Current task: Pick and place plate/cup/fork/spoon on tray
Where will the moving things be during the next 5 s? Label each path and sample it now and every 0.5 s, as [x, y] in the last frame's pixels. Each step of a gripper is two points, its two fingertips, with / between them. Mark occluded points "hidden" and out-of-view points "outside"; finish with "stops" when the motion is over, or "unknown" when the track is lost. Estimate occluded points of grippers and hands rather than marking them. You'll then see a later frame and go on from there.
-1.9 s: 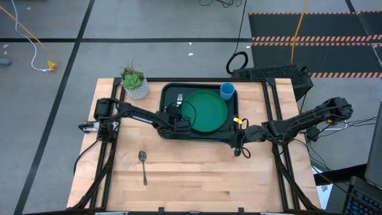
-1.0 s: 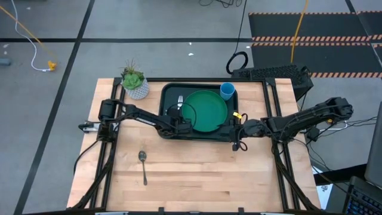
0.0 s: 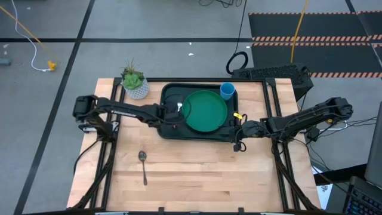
robot's left gripper: [172, 112]/[175, 113] [173, 119]/[173, 119] [173, 122]/[173, 122] [175, 123]/[175, 123] [171, 122]/[172, 122] [155, 147]/[155, 147] [143, 160]/[145, 160] [140, 162]/[146, 162] [141, 165]/[147, 164] stops
robot's right gripper: [219, 134]/[219, 127] [219, 133]/[218, 126] [219, 133]/[218, 126] [219, 133]/[218, 126] [219, 133]/[218, 126] [218, 124]/[219, 117] [216, 123]/[218, 116] [214, 128]/[215, 121] [215, 130]/[216, 122] [216, 131]/[217, 123] [216, 133]/[217, 126]

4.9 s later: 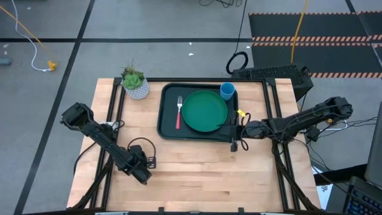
metal spoon: [143, 166] [143, 167] [144, 165] [150, 153] [157, 141] [163, 128] [169, 115] [171, 110] stops
robot's left gripper: [141, 164]/[145, 164] [144, 164]/[144, 164] [143, 162]/[144, 162] [148, 154]/[148, 154] [154, 139]/[154, 139] [165, 126]/[165, 126] [170, 111]/[171, 111] [170, 109]/[171, 109] stops

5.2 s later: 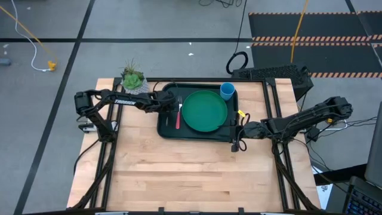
robot's left gripper: [168, 108]/[169, 108] [168, 108]/[168, 108] [167, 108]/[169, 108] [169, 106]/[173, 106] [176, 101]/[179, 103] [175, 109]/[177, 113] [171, 111]/[173, 115] [173, 115]/[174, 116] [175, 123]/[175, 123] [166, 124]/[166, 125] [159, 128]/[159, 128]
robot's right gripper: [218, 134]/[218, 127] [218, 134]/[218, 127] [218, 134]/[218, 127] [218, 134]/[218, 127] [217, 133]/[218, 126] [222, 128]/[223, 120] [227, 123]/[227, 119] [232, 120]/[232, 120] [234, 121]/[234, 121] [233, 124]/[233, 124] [234, 131]/[234, 131]

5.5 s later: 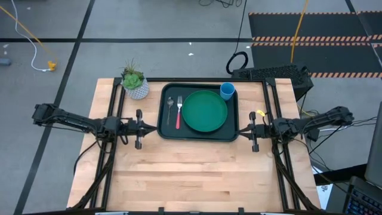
robot's left gripper: [157, 128]/[157, 129] [154, 125]/[154, 125] [152, 125]/[152, 125] [152, 124]/[152, 125] [152, 124]/[152, 125] [153, 126]/[153, 126] [149, 124]/[149, 124] [149, 125]/[149, 125] [149, 129]/[149, 129] stops
robot's right gripper: [235, 132]/[235, 132] [237, 131]/[237, 131] [241, 127]/[241, 127] [240, 124]/[240, 124] [239, 121]/[239, 121] stops

